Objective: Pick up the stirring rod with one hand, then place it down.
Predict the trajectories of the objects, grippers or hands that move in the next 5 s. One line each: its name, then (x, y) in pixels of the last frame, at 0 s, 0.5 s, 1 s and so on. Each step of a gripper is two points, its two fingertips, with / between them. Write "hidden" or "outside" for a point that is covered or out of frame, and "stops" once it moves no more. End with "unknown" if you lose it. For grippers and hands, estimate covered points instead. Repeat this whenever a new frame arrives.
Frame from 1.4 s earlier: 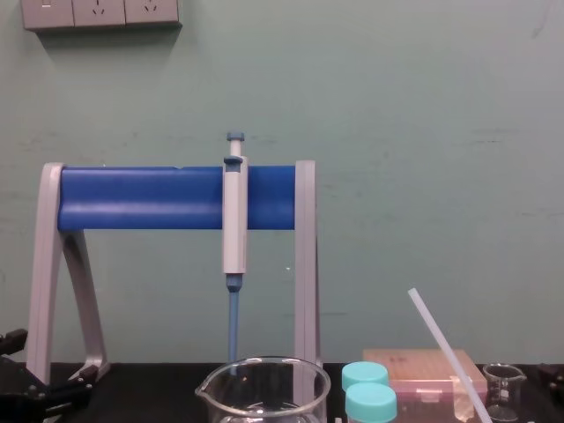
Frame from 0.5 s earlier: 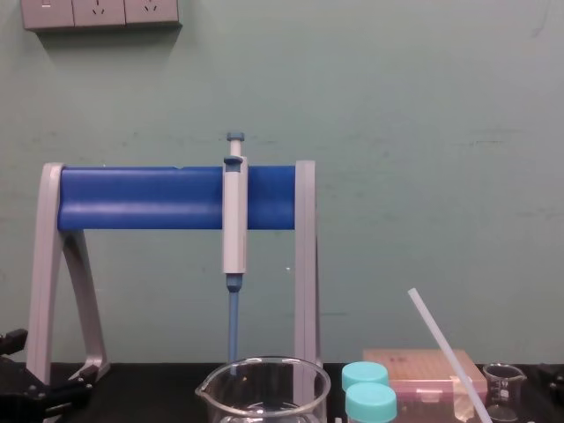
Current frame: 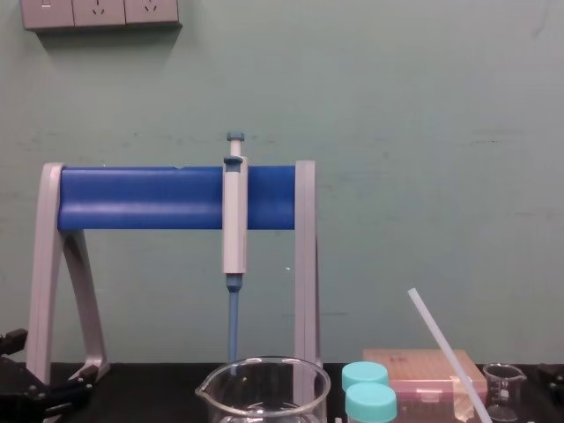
right gripper: (541, 374)/(562, 339) (541, 374)/(562, 339) (541, 374)/(562, 339) (541, 374)/(562, 339) (545, 333)/(562, 291) (493, 293)/(550, 244) (457, 294)/(518, 249) (428, 304)/(482, 265) (423, 312)/(469, 277) (416, 323)/(456, 293) (408, 338)/(446, 310)

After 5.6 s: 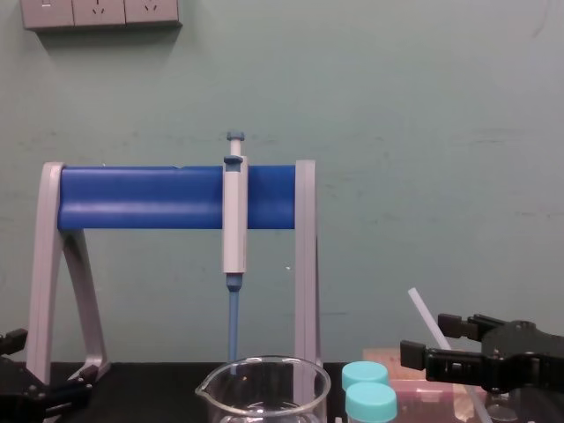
white stirring rod: (474, 399) (474, 399) (475, 399) (476, 398) (475, 373) (474, 342) (473, 310) (487, 270) (506, 263) (517, 272) (519, 274)
right gripper: (404, 353)/(441, 325) (405, 352)/(441, 324) (414, 346)/(438, 329) (423, 340)/(435, 333) (426, 312)/(437, 306) (428, 277)/(441, 272) (431, 243)/(444, 237) (451, 202)/(467, 195) (475, 195)/(494, 188) (488, 203)/(508, 196) (490, 204)/(510, 197)

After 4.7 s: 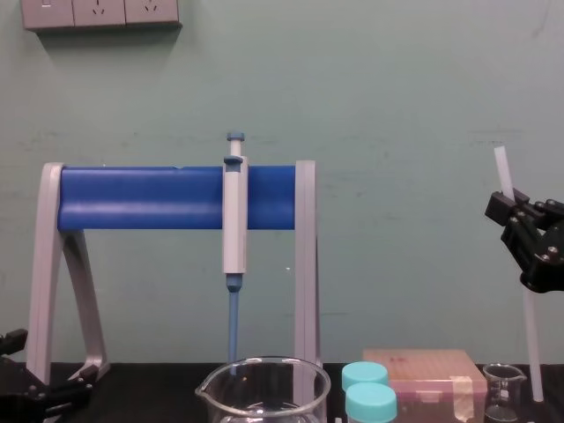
white stirring rod: (519, 274) (518, 274) (518, 274) (518, 274) (518, 274) (518, 274) (517, 275) (510, 278) (489, 295) (485, 321) (483, 344)
right gripper: (491, 204)/(510, 197) (489, 204)/(510, 197) (489, 204)/(509, 197) (489, 204)/(509, 197) (489, 204)/(509, 197) (489, 204)/(509, 197) (487, 205)/(508, 198) (480, 208)/(500, 201) (457, 224)/(476, 217) (452, 251)/(470, 244) (447, 275)/(465, 268)

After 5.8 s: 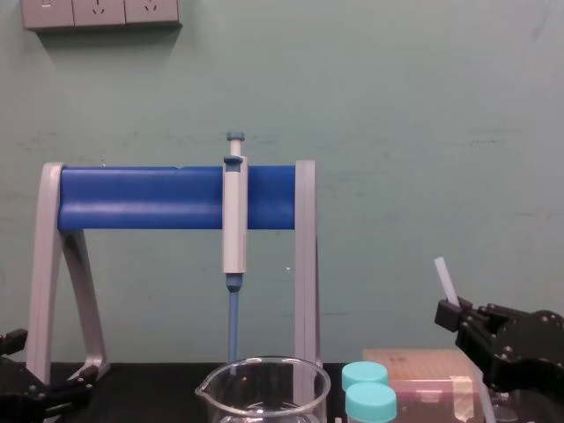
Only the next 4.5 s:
white stirring rod: (478, 380) (479, 385) (477, 385) (475, 390) (474, 396) stops
right gripper: (439, 312)/(456, 305) (438, 318)/(454, 311) (435, 318)/(452, 308) (426, 320)/(456, 303) (415, 324)/(461, 297) (441, 317)/(494, 286) (491, 303)/(544, 272) (511, 326)/(562, 295) (511, 345)/(562, 314) (511, 345)/(562, 314)

